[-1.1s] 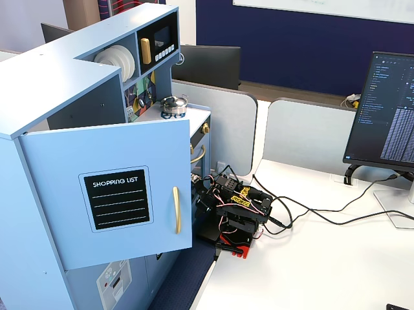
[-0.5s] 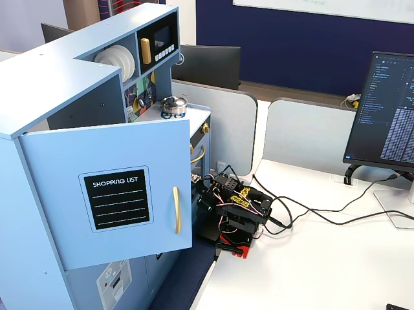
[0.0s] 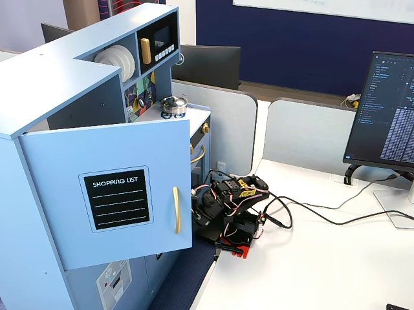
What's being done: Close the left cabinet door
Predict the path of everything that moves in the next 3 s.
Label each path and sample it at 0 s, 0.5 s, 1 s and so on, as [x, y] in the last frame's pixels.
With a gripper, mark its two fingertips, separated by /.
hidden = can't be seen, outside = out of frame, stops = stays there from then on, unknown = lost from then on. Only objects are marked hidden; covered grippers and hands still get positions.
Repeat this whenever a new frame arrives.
blue cabinet door with shopping list: [115, 190] [115, 190] [115, 190] [105, 181] [93, 171] [83, 167] [83, 167]
black robot gripper: [177, 216]/[180, 223] [205, 256]/[213, 261] [205, 274]/[215, 279] [171, 253]/[179, 259] [130, 224]/[135, 231] [125, 212]/[128, 220] [164, 194]/[164, 200]

